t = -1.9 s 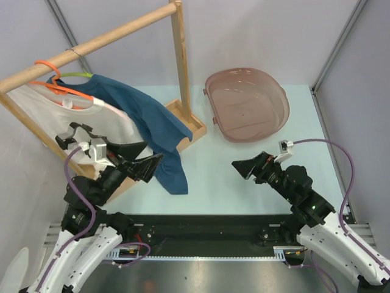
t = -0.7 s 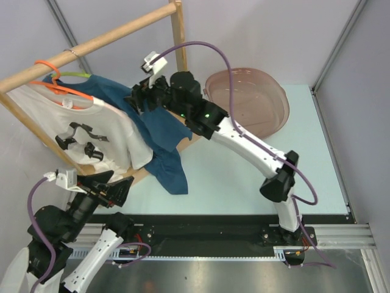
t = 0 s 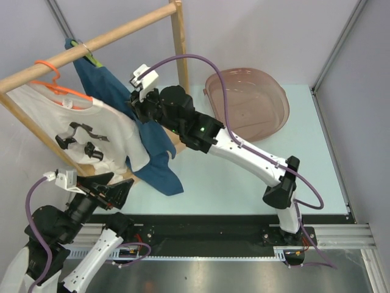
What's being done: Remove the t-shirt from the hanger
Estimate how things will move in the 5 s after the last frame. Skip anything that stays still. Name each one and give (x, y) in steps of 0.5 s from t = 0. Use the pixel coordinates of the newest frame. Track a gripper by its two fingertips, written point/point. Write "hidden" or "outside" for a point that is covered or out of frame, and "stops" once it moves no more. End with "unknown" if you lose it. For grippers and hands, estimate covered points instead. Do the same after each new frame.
blue t-shirt: (133, 122) (160, 128) (193, 157) (197, 168) (201, 174) (204, 178) (205, 180) (207, 174) (209, 158) (199, 147) (200, 142)
green hanger: (102, 79) (149, 90) (196, 128) (203, 148) (206, 156) (206, 160) (204, 161) (204, 157) (206, 138) (203, 121) (201, 116)
robot's left gripper: (114, 172)/(132, 177) (128, 167)/(144, 175) (163, 150)/(170, 155) (169, 147)/(176, 153) (174, 138)/(188, 151) (182, 133)/(190, 153) (191, 142)/(195, 153) (187, 149)/(187, 150) (185, 132)/(185, 133) (178, 118)/(178, 118) (179, 119)/(179, 119)
robot's right gripper: (126, 100)/(128, 98) (167, 108)/(169, 107) (215, 152)/(217, 150) (222, 169)/(224, 168) (228, 179)/(229, 178) (227, 184)/(228, 182) (228, 184)/(228, 182) (225, 168)/(235, 160) (229, 131)/(254, 128) (223, 109)/(251, 106) (182, 110)/(193, 106)

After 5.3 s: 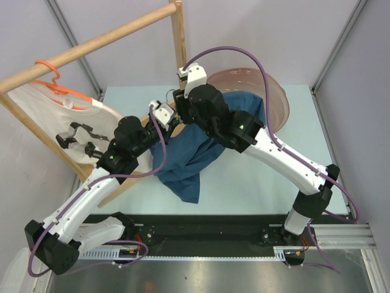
blue t-shirt: (204, 140) (205, 143) (208, 148) (233, 157) (244, 160) (245, 161) (245, 162) (238, 159) (236, 161) (233, 161) (229, 163)
green hanger: (202, 115) (205, 118) (214, 123) (255, 135) (272, 141) (274, 142) (277, 144) (270, 141) (268, 140) (257, 132) (240, 112)
robot's left gripper: (179, 120)/(180, 120) (180, 122)/(180, 123) (168, 115)/(179, 123) (184, 120)/(192, 129) (197, 131)/(203, 143) (203, 138)/(206, 142) (202, 136)/(202, 136) (179, 121)/(179, 121) (180, 122)/(180, 122) (186, 124)/(186, 124) (197, 131)/(197, 131)
robot's right gripper: (177, 106)/(187, 102) (176, 107)/(182, 104) (193, 114)/(193, 114) (257, 108)/(257, 108) (279, 115)/(279, 115) (281, 116)/(281, 116) (285, 118)/(285, 118) (294, 127)/(294, 127) (300, 138)/(300, 138) (277, 122)/(277, 122) (259, 89)/(259, 89)

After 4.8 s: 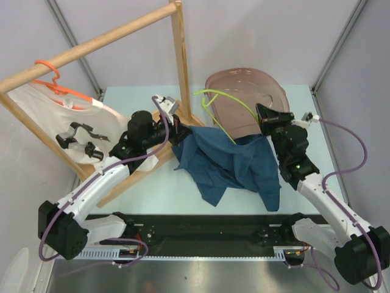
green hanger: (240, 120) (239, 102) (246, 104) (271, 140) (256, 153) (245, 160) (234, 161) (230, 169) (226, 182) (236, 175) (249, 145)
robot's left gripper: (193, 129)/(193, 129) (198, 134)/(198, 134) (194, 133)/(198, 135) (176, 118)/(193, 130) (211, 139)/(216, 157) (223, 162)/(224, 175) (219, 162)/(219, 163) (212, 166)/(212, 168) (210, 170)/(210, 172) (202, 141)/(210, 162) (170, 119)/(191, 134)
robot's right gripper: (259, 105)/(259, 105) (261, 77)/(261, 77) (265, 75)/(265, 75) (285, 111)/(286, 111) (255, 128)/(255, 128) (220, 139)/(220, 138) (235, 133)/(257, 124) (242, 167)/(257, 152) (243, 177)/(244, 175) (247, 173)/(248, 172) (265, 150)/(266, 150)

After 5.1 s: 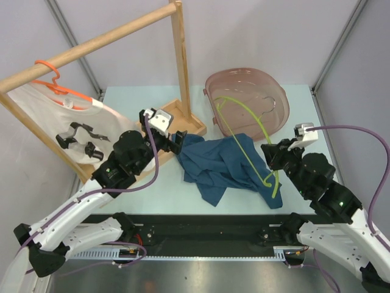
blue t-shirt: (227, 167) (227, 167) (227, 167) (227, 167) (227, 167) (227, 167) (227, 167) (227, 167) (225, 166) (209, 165) (208, 166)
green hanger: (252, 138) (208, 136) (179, 75) (173, 55) (176, 47) (177, 49) (175, 54) (175, 57) (176, 57) (179, 58) (180, 56)
robot's left gripper: (164, 117)/(186, 130) (146, 117)/(171, 125) (143, 117)/(168, 123) (149, 119)/(172, 125) (153, 120)/(176, 126) (155, 121)/(179, 127) (162, 122)/(184, 129) (200, 139)/(216, 152) (202, 146)/(217, 159) (189, 132)/(206, 143) (184, 127)/(203, 138)
robot's right gripper: (263, 145)/(264, 144) (216, 137)/(218, 136) (188, 85)/(190, 84) (170, 56)/(172, 56) (180, 52)/(182, 51) (170, 59)/(187, 52) (199, 88)/(227, 84) (237, 147)/(260, 149) (231, 166)/(249, 168) (189, 166)/(208, 160) (194, 175)/(209, 169)

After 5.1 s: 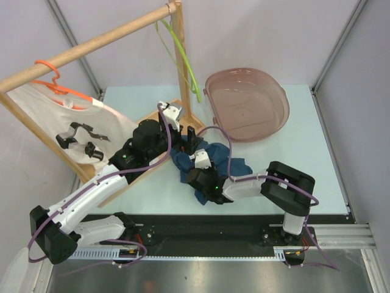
blue t-shirt: (208, 166) (231, 172) (240, 153) (241, 132) (242, 110) stops
green hanger: (180, 56) (180, 55) (180, 54) (180, 52) (180, 51) (180, 50) stops
robot's left gripper: (184, 127)/(202, 138) (184, 127)/(203, 138) (183, 127)/(201, 137) (183, 127)/(201, 137) (183, 127)/(201, 137) (182, 127)/(201, 137) (182, 127)/(201, 137) (183, 127)/(201, 137) (184, 127)/(202, 137) (161, 131)/(182, 137) (91, 122)/(115, 118)
robot's right gripper: (199, 175)/(210, 171) (232, 181)/(232, 181) (259, 147)/(259, 147) (261, 72)/(262, 73) (249, 76)/(249, 76) (241, 113)/(242, 113) (236, 106)/(253, 112) (236, 127)/(258, 131) (217, 168)/(236, 169) (211, 160)/(230, 162) (220, 161)/(238, 164)

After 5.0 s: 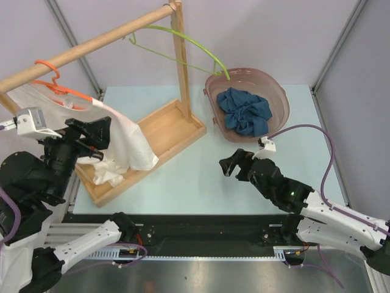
white printed t-shirt: (84, 132) (84, 132) (84, 132) (83, 132) (83, 132) (96, 136) (125, 146) (142, 151) (144, 158) (145, 166) (155, 168)
orange hanger: (66, 99) (66, 99) (66, 99) (66, 98) (67, 96) (83, 103) (126, 121) (140, 137) (140, 143) (141, 149) (164, 146)
robot's left gripper: (85, 122)/(110, 116) (75, 110)/(99, 97) (72, 103)/(88, 89) (74, 104)/(84, 94) (72, 94)/(72, 94) (84, 106)/(84, 106) (137, 125)/(137, 125) (150, 134)/(150, 134) (145, 139)/(145, 139) (143, 142)/(143, 142) (139, 148)/(150, 134)
robot's right gripper: (221, 161)/(239, 164) (223, 162)/(241, 165) (226, 161)/(244, 164) (228, 161)/(245, 164) (228, 161)/(246, 165) (228, 162)/(246, 165) (226, 163)/(245, 166) (181, 185)/(197, 171) (149, 184)/(163, 164) (148, 175)/(153, 169) (168, 165)/(171, 163)

